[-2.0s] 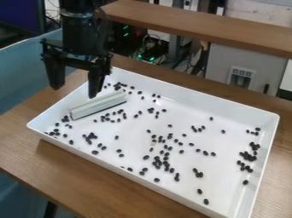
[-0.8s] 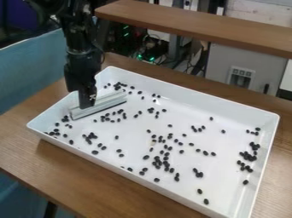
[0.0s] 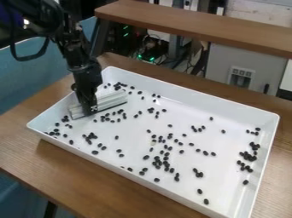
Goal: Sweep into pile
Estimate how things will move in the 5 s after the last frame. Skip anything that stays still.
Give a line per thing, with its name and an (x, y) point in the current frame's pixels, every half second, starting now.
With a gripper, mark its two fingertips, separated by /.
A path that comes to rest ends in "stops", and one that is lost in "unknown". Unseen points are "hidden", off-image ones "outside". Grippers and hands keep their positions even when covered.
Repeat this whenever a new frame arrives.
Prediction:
silver metal bar: (98, 105) (96, 96) (97, 83) (100, 88) (103, 92) (123, 105) (160, 122) (195, 148) (208, 168) (151, 121) (98, 105)
black beans: (159, 140) (159, 140) (159, 140) (159, 140) (160, 140) (162, 141) (169, 146) (178, 152) (185, 162) stops
black robot gripper: (83, 105)/(90, 115) (83, 98)/(90, 106) (84, 87)/(94, 93) (86, 92)/(97, 98) (89, 97)/(99, 103) (108, 109)/(116, 117) (144, 127)/(153, 138) (178, 153)/(186, 165) (188, 170)/(195, 183) (134, 124)/(142, 134) (83, 109)/(91, 118)

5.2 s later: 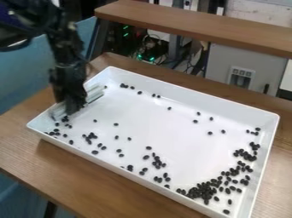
silver metal bar: (77, 102) (78, 110) (67, 116) (86, 124) (115, 136) (148, 145) (178, 152) (197, 150) (144, 123) (107, 120) (105, 131)
black beans: (186, 163) (186, 163) (186, 163) (188, 165) (191, 166) (195, 168) (200, 169) (203, 170) stops
black robot gripper: (63, 106)/(71, 115) (64, 113)/(73, 122) (53, 122)/(63, 131) (73, 133)/(86, 139) (104, 143)/(119, 147) (137, 151)/(153, 156) (166, 160)/(183, 164) (184, 160)/(202, 164) (134, 131)/(149, 136) (95, 127)/(107, 133) (89, 139)/(101, 147)

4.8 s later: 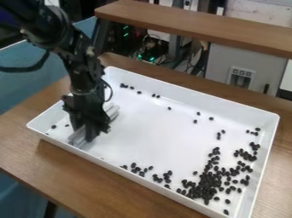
silver metal bar: (94, 126) (123, 140) (159, 155) (154, 137) (148, 120) (134, 108) (114, 100) (99, 94) (105, 95) (128, 102) (162, 116)
black robot gripper: (78, 134)/(90, 141) (106, 147)/(118, 156) (142, 162)/(155, 172) (139, 143)/(153, 152) (137, 125)/(151, 133) (124, 113)/(138, 119) (104, 104)/(117, 110) (89, 98)/(101, 103) (93, 99)/(105, 105) (116, 107)/(127, 114) (146, 121)/(156, 129)

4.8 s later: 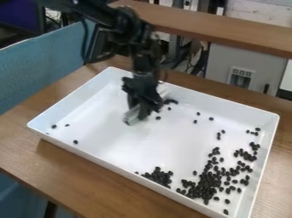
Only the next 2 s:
silver metal bar: (147, 107) (183, 130) (202, 149) (158, 121) (132, 104)
black robot gripper: (132, 112)/(142, 120) (167, 134)/(177, 143) (182, 153)/(193, 163) (145, 125)/(157, 133) (122, 108)/(136, 115)

